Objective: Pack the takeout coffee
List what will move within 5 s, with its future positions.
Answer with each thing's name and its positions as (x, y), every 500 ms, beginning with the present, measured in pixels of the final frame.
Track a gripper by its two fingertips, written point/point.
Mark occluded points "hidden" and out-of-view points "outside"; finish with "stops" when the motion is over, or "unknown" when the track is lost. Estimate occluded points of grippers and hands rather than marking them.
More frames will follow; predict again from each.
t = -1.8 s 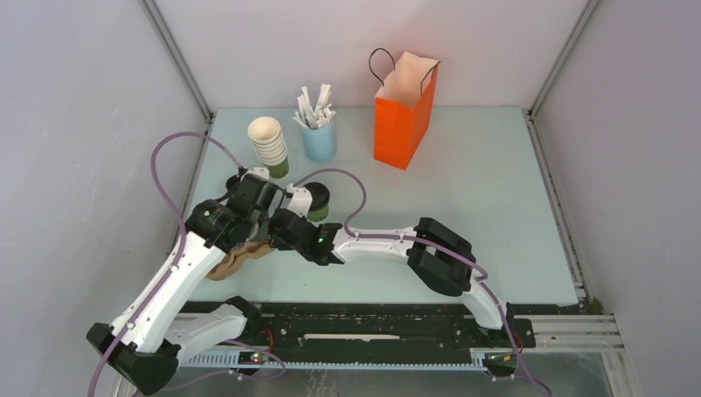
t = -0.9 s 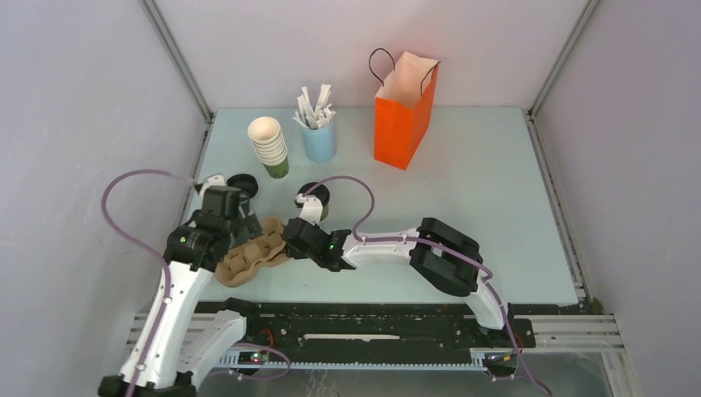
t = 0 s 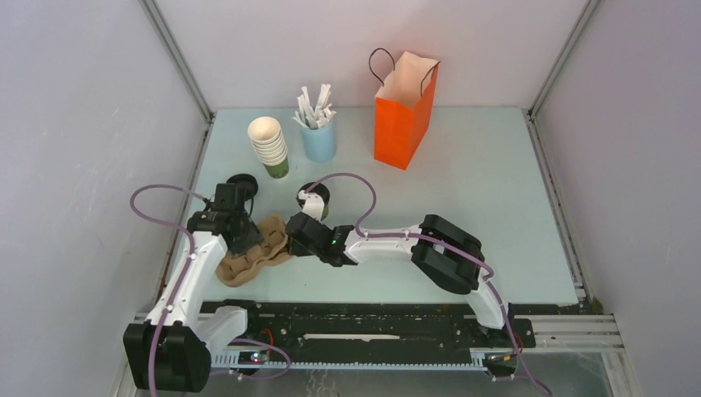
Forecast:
orange paper bag: (404, 112) (404, 112) (404, 112) (404, 112) (404, 112) (404, 112) (404, 112) (409, 126) (421, 166) (420, 199) (408, 211)
brown pulp cup carrier: (254, 250) (251, 249) (248, 246) (217, 221) (192, 203) (198, 205) (213, 208) (233, 208) (263, 201) (304, 205) (352, 217)
brown pulp cup carrier: (254, 252) (251, 252) (249, 251) (246, 252) (233, 254) (226, 254) (228, 254) stops
robot's left gripper: (248, 250)/(258, 243) (245, 251)/(255, 244) (241, 248)/(250, 239) (209, 229)/(220, 220) (172, 200)/(183, 190) (174, 204)/(187, 196) (199, 205)/(211, 198) (209, 209)/(222, 203) (233, 204)/(244, 200) (290, 191)/(292, 198) (361, 201)/(363, 211)
robot's right gripper: (289, 242)/(296, 241) (285, 241)/(292, 239) (285, 239)/(292, 237) (284, 241)/(291, 240) (264, 238)/(271, 237) (254, 218)/(281, 208) (409, 83)/(439, 91) (416, 63)/(429, 71) (425, 82)/(425, 82) (419, 151)/(419, 151) (402, 171)/(402, 171)

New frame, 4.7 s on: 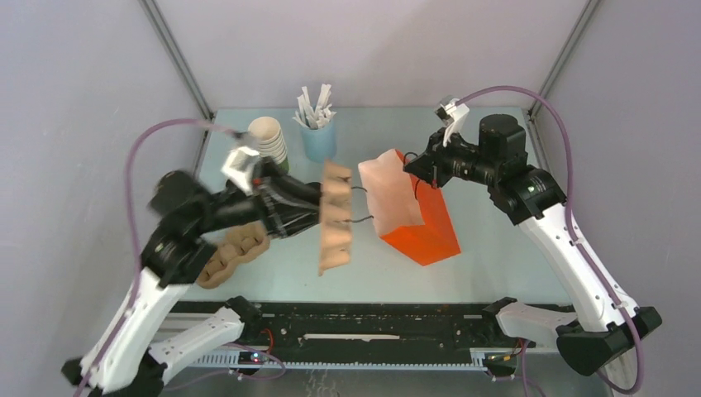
orange paper bag: (407, 207) (409, 215) (407, 218) (404, 221) (393, 212) (379, 200) (377, 202) (375, 203) (375, 204) (369, 220) (369, 242)
brown pulp cup carrier: (335, 217) (368, 217) (377, 218) (380, 218) (379, 213) (377, 206) (383, 208) (389, 210) (391, 212) (377, 227) (362, 248)
robot's left gripper: (335, 198)/(337, 209) (370, 205)/(370, 216) (384, 212)/(382, 220) (383, 215)/(383, 221) (372, 198)/(377, 203) (363, 189)/(372, 194) (370, 191)/(379, 196) (373, 197)/(383, 202) (376, 198)/(387, 202) (358, 206)/(386, 218) (364, 204)/(391, 215)
robot's right gripper: (405, 166)/(405, 166) (399, 175)/(399, 175) (398, 176)/(398, 176) (397, 178)/(397, 178) (396, 179)/(396, 179) (389, 180)/(389, 180) (391, 183)/(391, 183) (389, 189)/(389, 189) (388, 192)/(388, 192) (386, 192)/(386, 192) (392, 194)/(392, 194)

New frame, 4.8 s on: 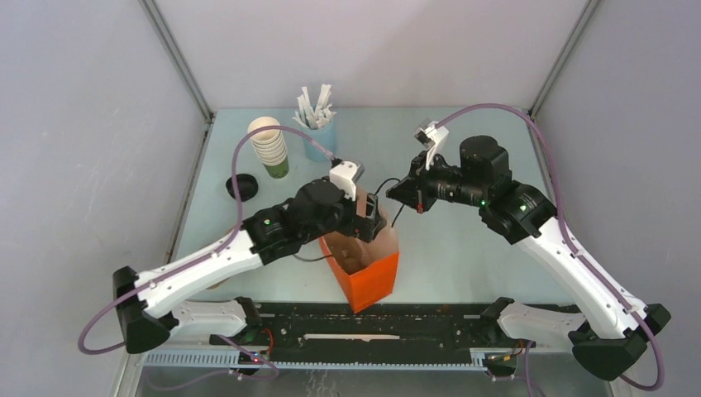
orange paper bag: (360, 250) (388, 227) (394, 213) (374, 196) (400, 204) (397, 196) (389, 204) (398, 206) (410, 196) (413, 191) (413, 189)
brown pulp cup carrier: (352, 254) (383, 235) (388, 226) (363, 219) (395, 218) (390, 209) (382, 214) (399, 217) (417, 205) (424, 197) (417, 187)
robot's left gripper: (356, 209)/(385, 222) (357, 182)/(386, 186) (348, 197)/(367, 194) (366, 151)/(366, 151) (361, 196)/(361, 196) (355, 175)/(355, 175) (352, 171)/(352, 171) (354, 186)/(354, 186) (353, 175)/(353, 175) (365, 214)/(365, 214) (379, 223)/(379, 223)
robot's right gripper: (387, 193)/(387, 193) (411, 179)/(411, 179) (420, 170)/(420, 170) (439, 149)/(439, 149) (430, 174)/(430, 174) (446, 162)/(446, 162) (442, 163)/(442, 163) (435, 172)/(435, 172) (441, 126)/(441, 126) (409, 130)/(409, 130) (401, 143)/(401, 143)

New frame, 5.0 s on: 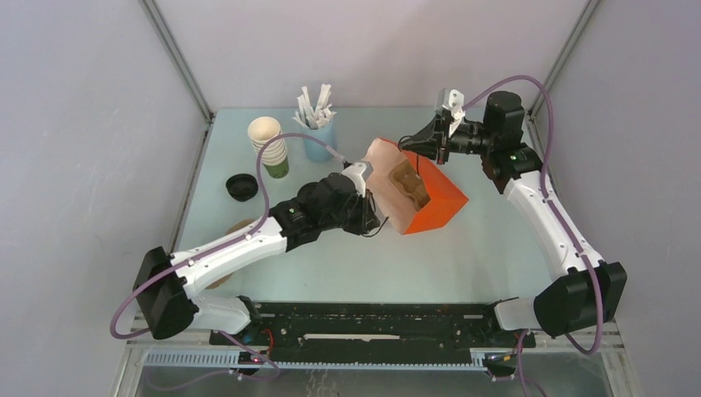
orange paper bag: (413, 189) (381, 182) (397, 176) (414, 169) (408, 183) (420, 178) (429, 177) (424, 191) (419, 205) (397, 200) (384, 191)
brown pulp cup carrier: (416, 186) (373, 201) (386, 193) (399, 184) (397, 196) (422, 188) (441, 183) (436, 193) (432, 203) (390, 210) (367, 202)
robot's left gripper: (379, 223)/(379, 223) (368, 148)/(368, 148) (369, 180)/(369, 180) (381, 139)/(381, 139) (371, 167)/(371, 167) (372, 150)/(372, 150) (380, 215)/(380, 215) (391, 214)/(391, 214) (361, 245)/(361, 245) (369, 180)/(369, 180) (405, 152)/(405, 152)
robot's right gripper: (401, 143)/(401, 143) (425, 120)/(425, 120) (437, 156)/(437, 156) (483, 143)/(483, 143) (462, 164)/(462, 164) (444, 123)/(444, 123) (427, 116)/(427, 116) (410, 153)/(410, 153) (397, 175)/(397, 175) (430, 153)/(430, 153) (465, 188)/(465, 188)

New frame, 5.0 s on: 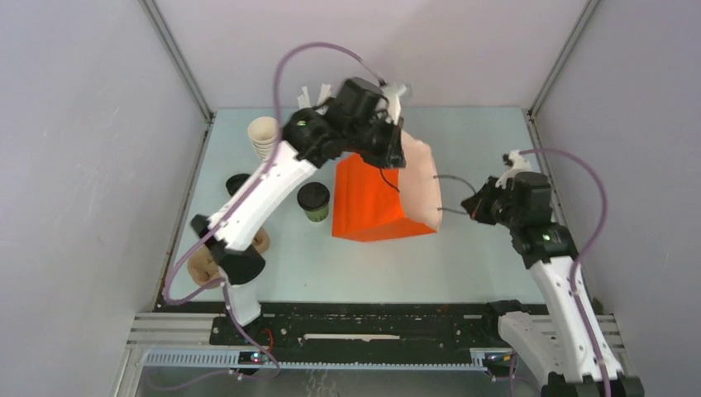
orange paper bag: (383, 191) (396, 209) (397, 217) (402, 209) (408, 200) (415, 183) (406, 172) (410, 184) (407, 194) (397, 203) (343, 229)
brown pulp cup carrier: (367, 201) (379, 217) (382, 228) (397, 219) (413, 210) (428, 196) (414, 181) (419, 185) (406, 206) (392, 219) (347, 240)
robot's left gripper: (405, 164)/(405, 164) (394, 156)/(394, 156) (387, 184)/(387, 184) (367, 202)/(367, 202) (361, 197)/(361, 197) (372, 188)/(372, 188) (387, 208)/(387, 208) (365, 221)/(365, 221) (365, 180)/(365, 180) (355, 169)/(373, 174) (277, 167)/(313, 175)
robot's right gripper: (464, 201)/(464, 201) (471, 168)/(471, 168) (470, 176)/(470, 176) (433, 169)/(433, 169) (419, 147)/(419, 147) (415, 121)/(415, 121) (403, 121)/(403, 121) (399, 134)/(399, 134) (433, 140)/(433, 140) (436, 158)/(446, 156) (463, 156)/(498, 155)

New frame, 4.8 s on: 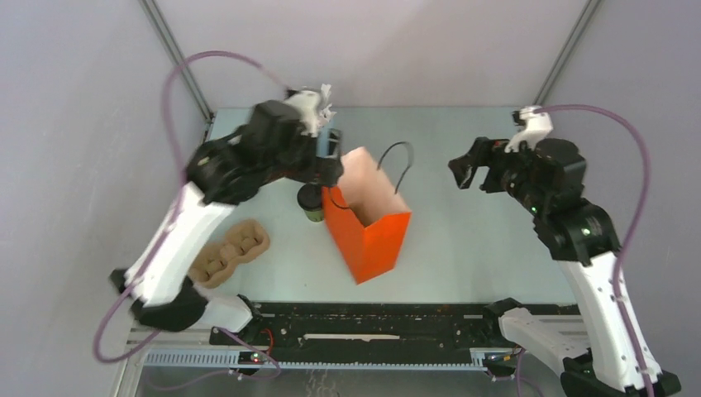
orange paper bag: (365, 214) (298, 261) (292, 263) (294, 257) (296, 253) (295, 254) (293, 255) (300, 245) (364, 226) (390, 207) (403, 198)
brown pulp cup carrier: (361, 231) (318, 258) (314, 259) (316, 255) (317, 252) (316, 253) (313, 254) (318, 244) (366, 239) (393, 221) (395, 214)
robot's left gripper: (306, 160)/(341, 169) (294, 168)/(328, 175) (319, 168)/(349, 171) (370, 132)/(397, 136) (391, 128)/(417, 132) (379, 130)/(406, 134) (370, 132)/(397, 136) (361, 126)/(390, 131) (303, 117)/(334, 118) (306, 154)/(339, 153) (288, 185)/(319, 179)
robot's right gripper: (451, 162)/(485, 160) (442, 159)/(475, 156) (377, 216)/(405, 205) (388, 212)/(413, 207) (344, 235)/(363, 219) (305, 283)/(310, 248) (287, 287)/(287, 268) (304, 262)/(304, 262) (376, 241)/(376, 241) (425, 216)/(425, 216) (442, 202)/(442, 202)

